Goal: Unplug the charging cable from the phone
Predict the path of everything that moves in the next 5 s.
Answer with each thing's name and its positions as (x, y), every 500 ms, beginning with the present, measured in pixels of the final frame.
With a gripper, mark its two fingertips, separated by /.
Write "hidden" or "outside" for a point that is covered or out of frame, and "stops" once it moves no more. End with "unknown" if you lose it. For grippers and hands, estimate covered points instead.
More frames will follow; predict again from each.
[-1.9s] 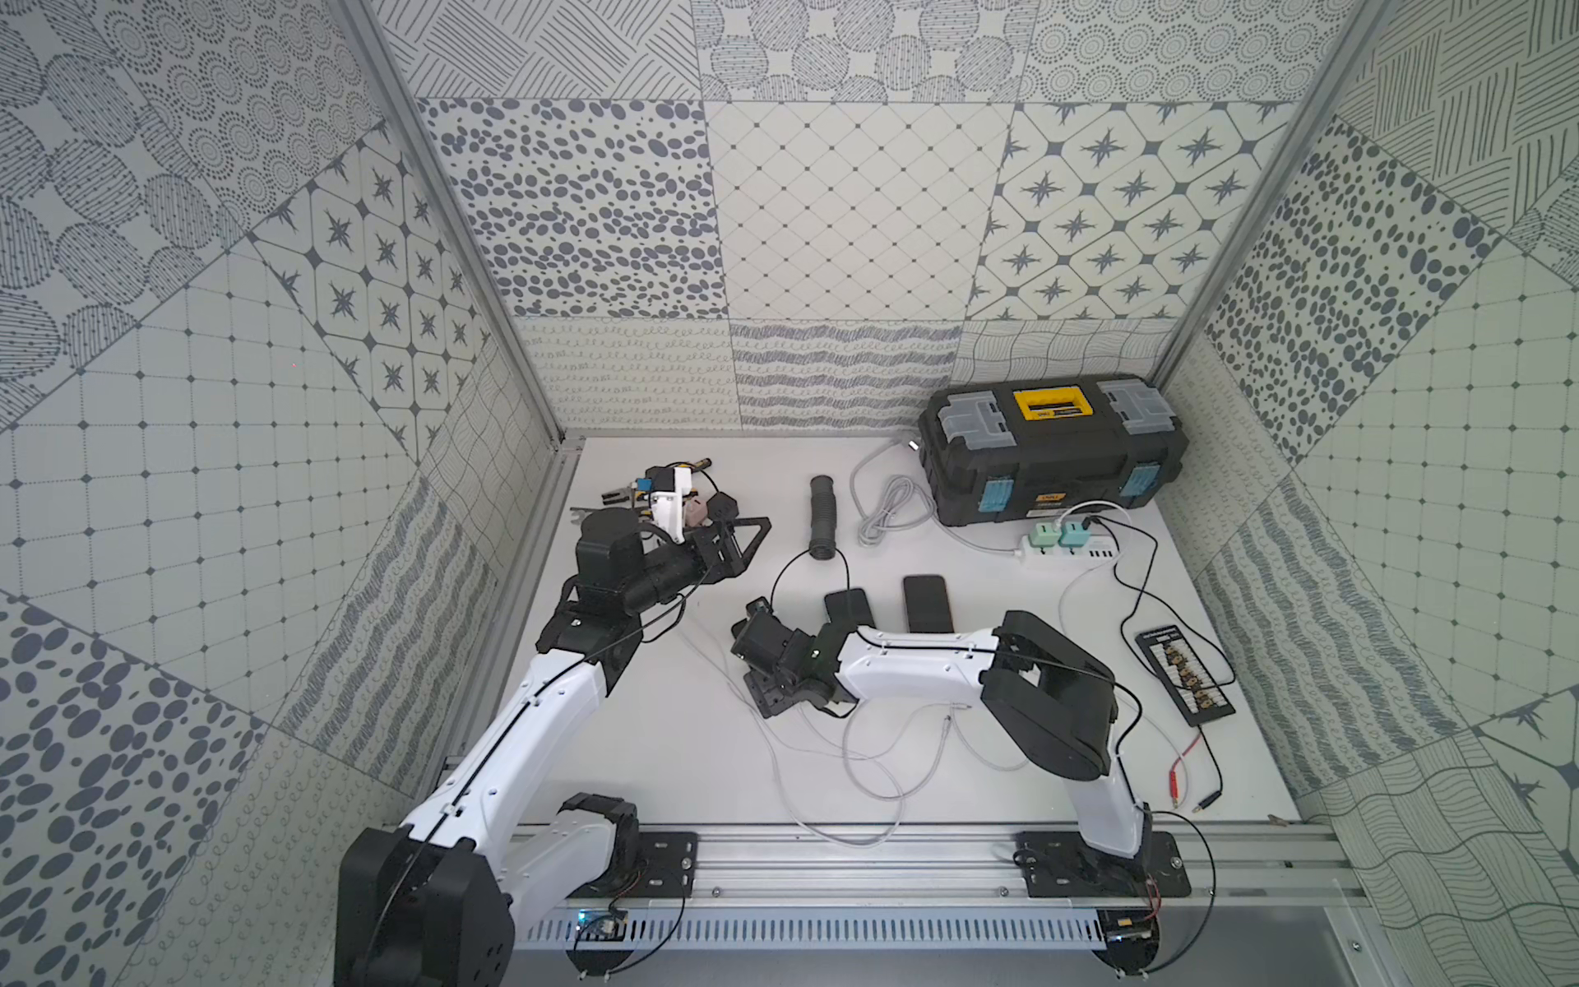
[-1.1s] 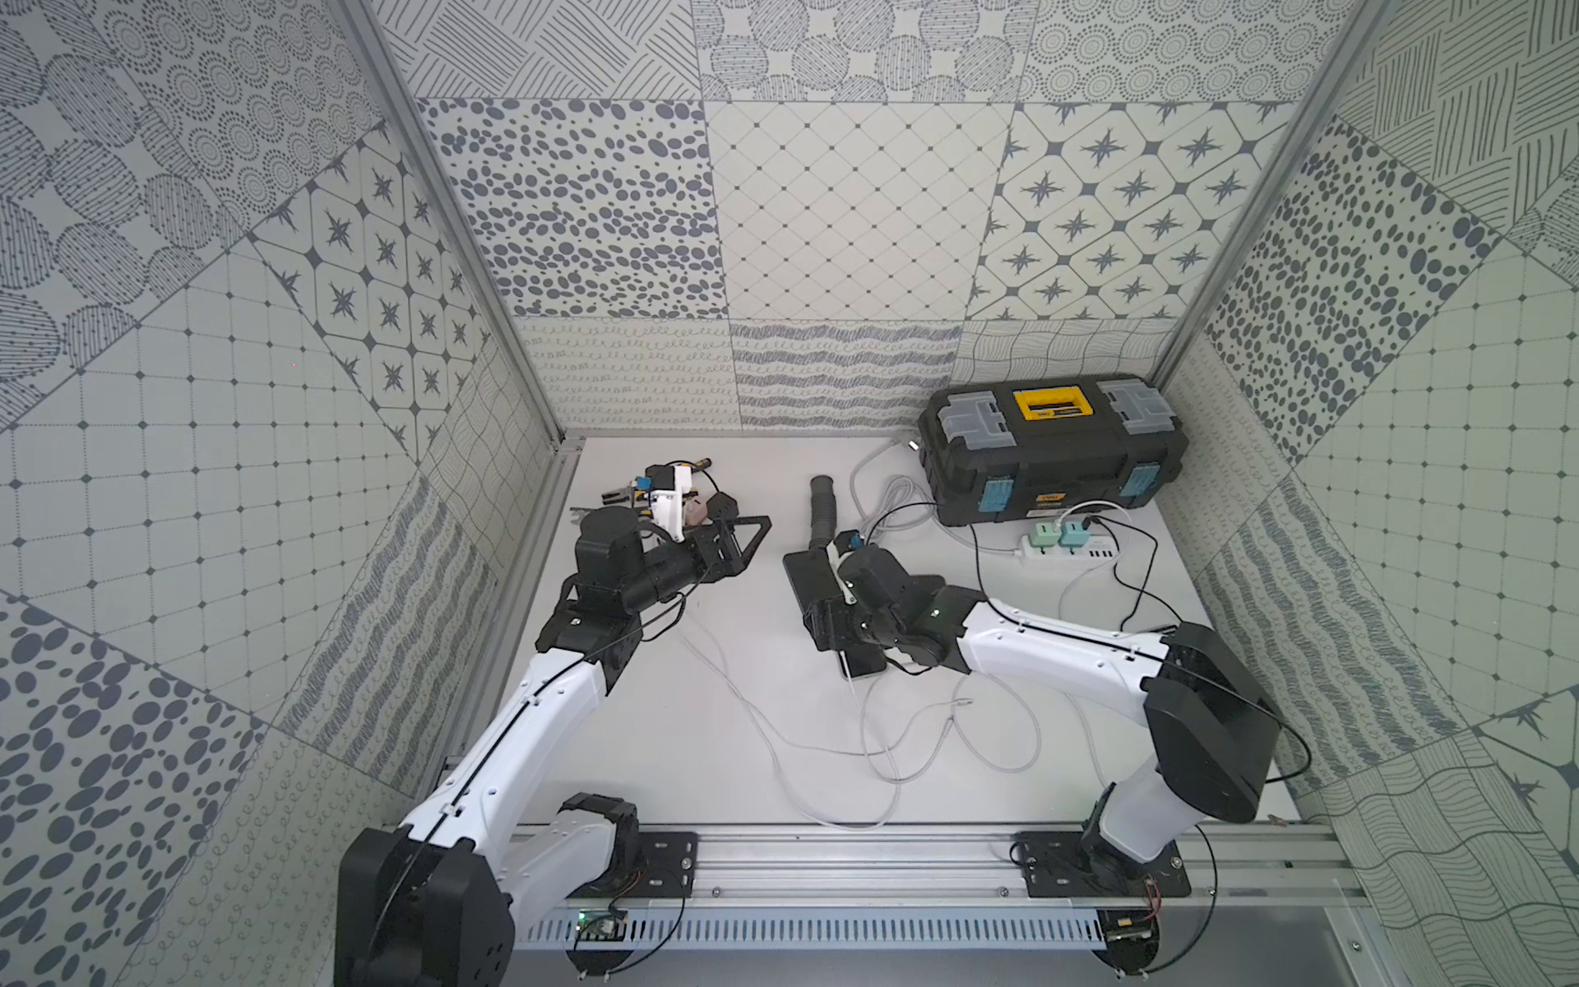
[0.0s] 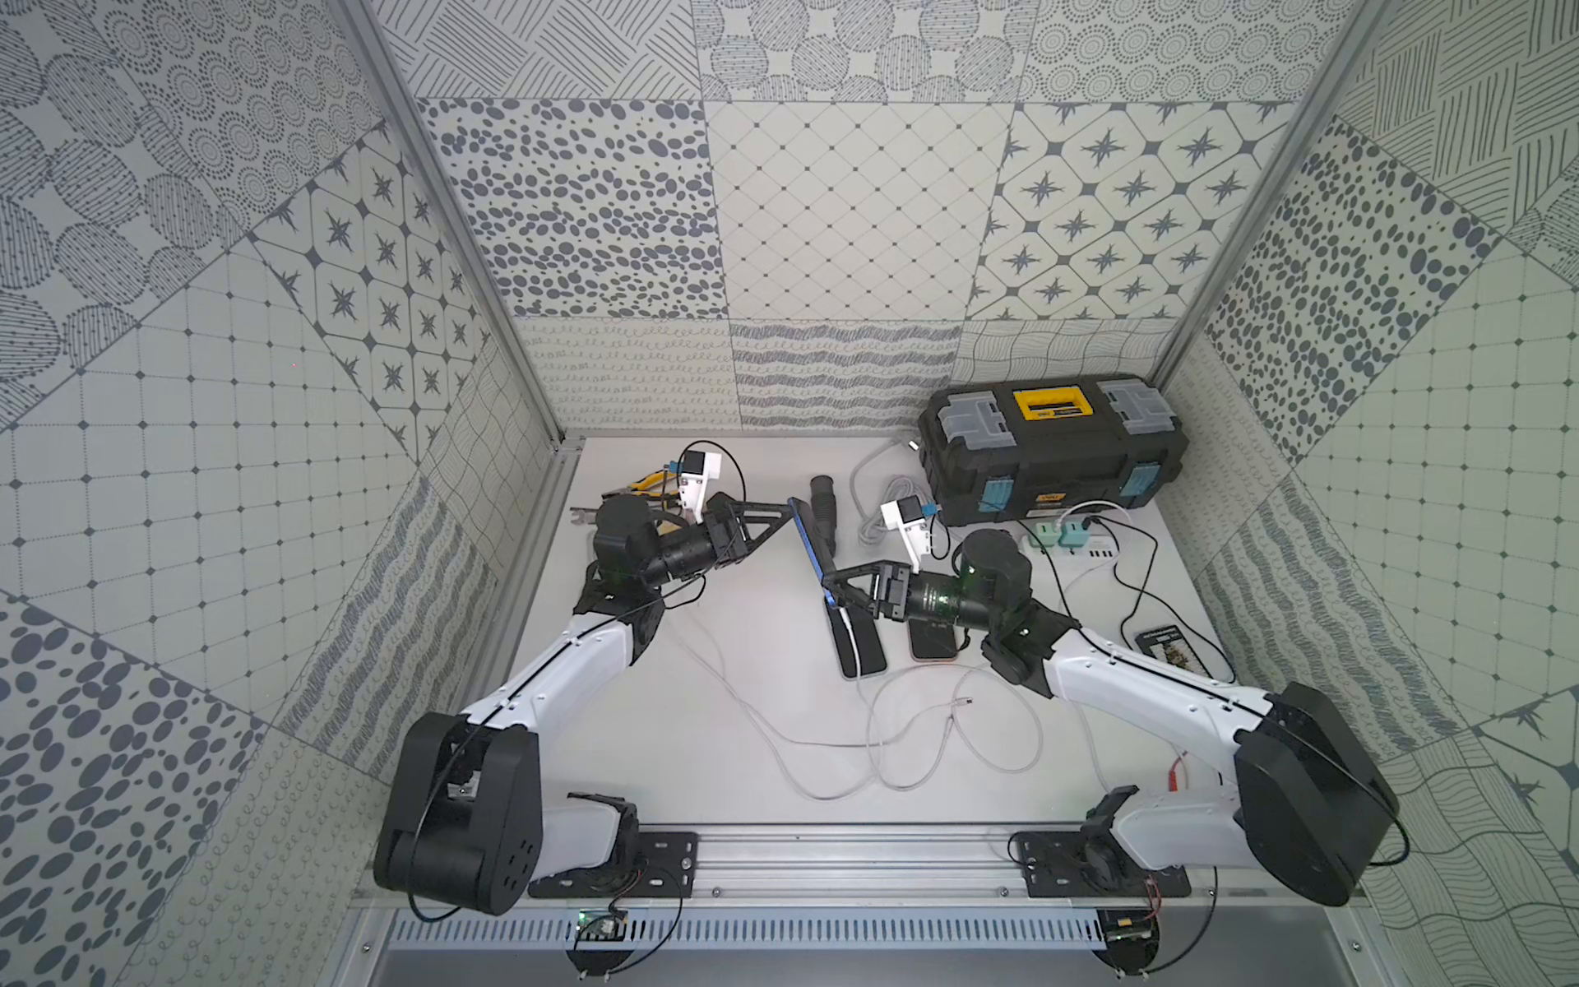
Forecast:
right gripper: (829, 575)/(834, 582) (826, 570)/(832, 577) (826, 568)/(832, 575) (822, 570)/(827, 577) (819, 574)/(823, 582) (816, 579)/(819, 588) (818, 597)/(822, 608) (829, 634)/(834, 647) (824, 649)/(829, 658) stops

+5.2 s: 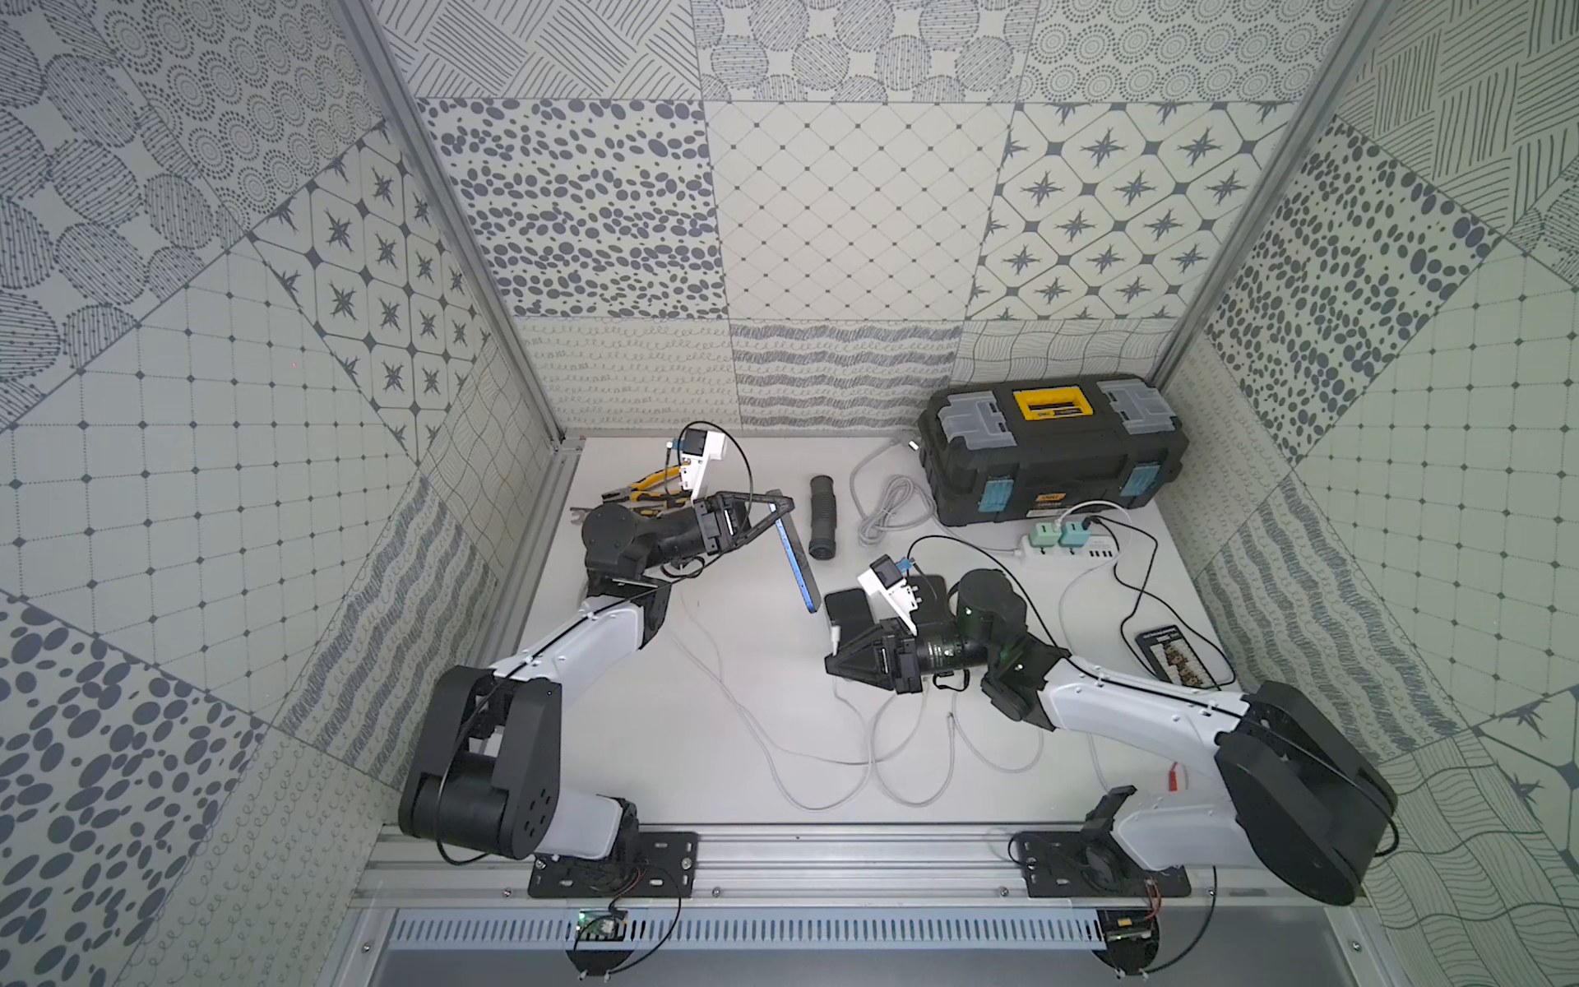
blue-edged smartphone: (799, 563) (799, 563) (798, 561) (796, 559) (793, 558) (792, 559) (792, 561) (795, 567) (799, 575) (796, 592) (795, 614)
left gripper: (792, 501)/(789, 511) (792, 500)/(789, 509) (792, 498)/(789, 508) (792, 500)/(788, 509) (791, 502)/(787, 512) (789, 503)/(787, 513) (789, 503)/(787, 513) (781, 504)/(777, 514) (766, 507)/(761, 517) (751, 512)/(746, 524) (744, 516)/(742, 529)
right gripper: (824, 661)/(826, 669) (823, 650)/(821, 671) (816, 624)/(811, 653) (808, 599)/(801, 631) (802, 585)/(792, 615) (798, 586)/(788, 608) (797, 595)/(788, 609) (795, 607)/(787, 619) (792, 618)/(785, 631) (788, 627)/(783, 639) (781, 638)/(776, 650)

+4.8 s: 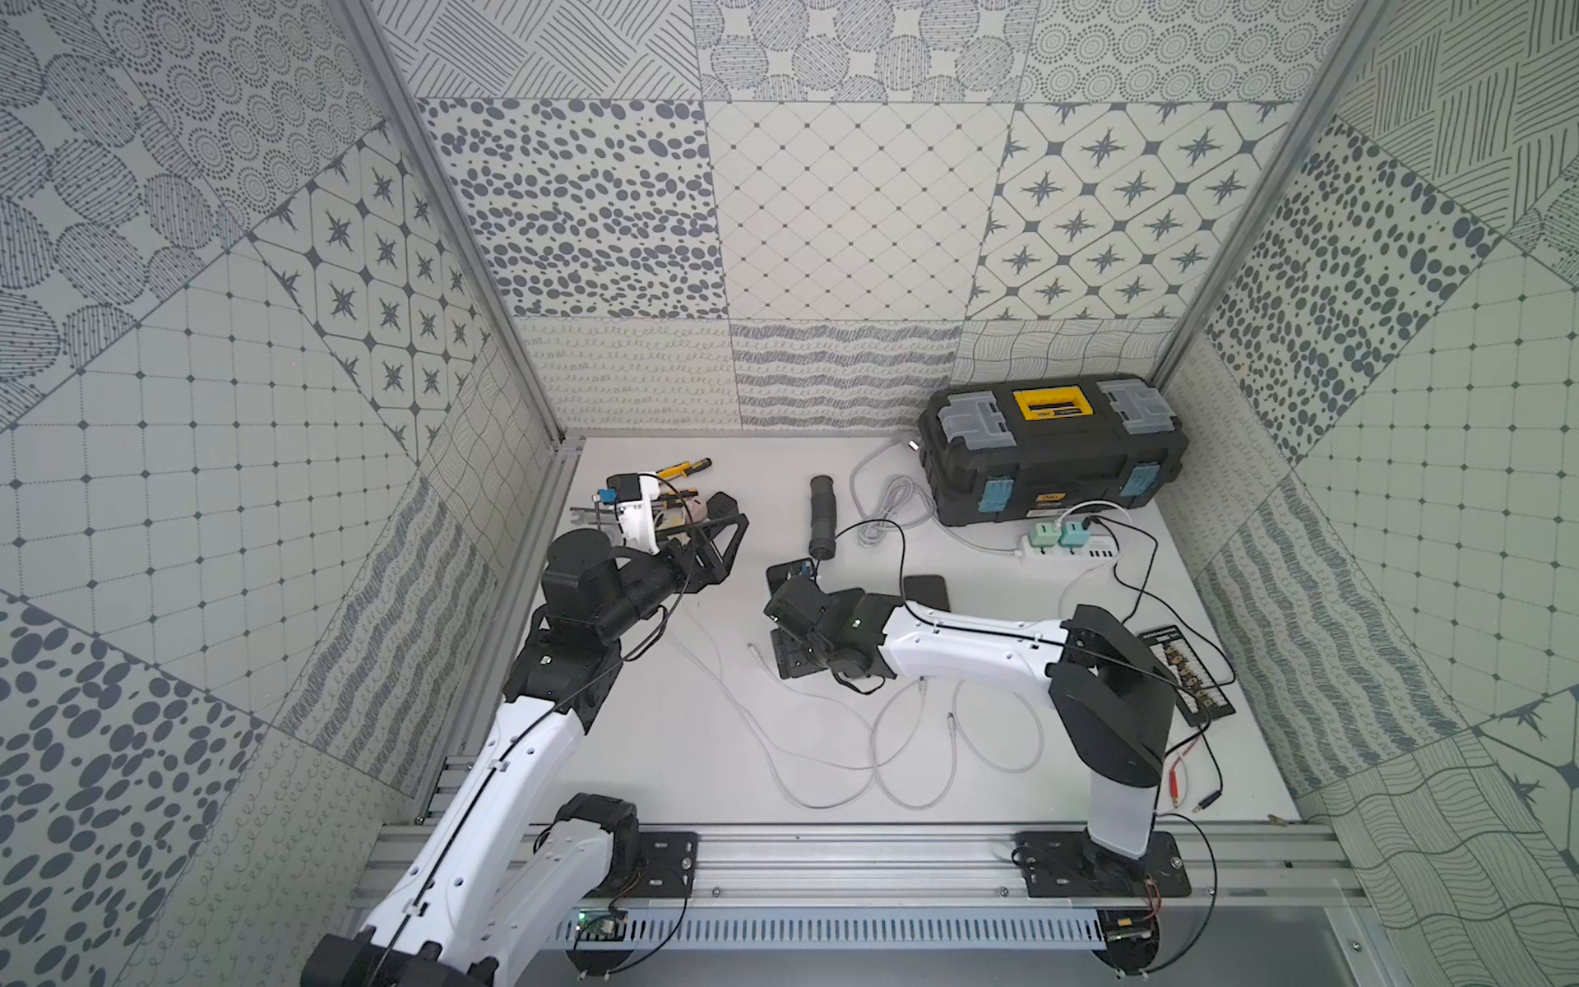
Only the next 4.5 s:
left gripper: (745, 516)/(743, 528) (743, 518)/(741, 530) (743, 518)/(740, 531) (743, 518)/(740, 531) (743, 518)/(740, 531) (743, 520)/(740, 532) (736, 540)/(734, 556) (730, 587)/(720, 595) stops
right gripper: (782, 634)/(777, 646) (778, 645)/(775, 657) (777, 649)/(775, 661) (777, 649)/(775, 661) (771, 646)/(775, 663) (766, 644)/(773, 664) (794, 600)/(804, 630) (937, 561)/(948, 593) (1023, 572)/(1023, 599) (1012, 560)/(1012, 592)

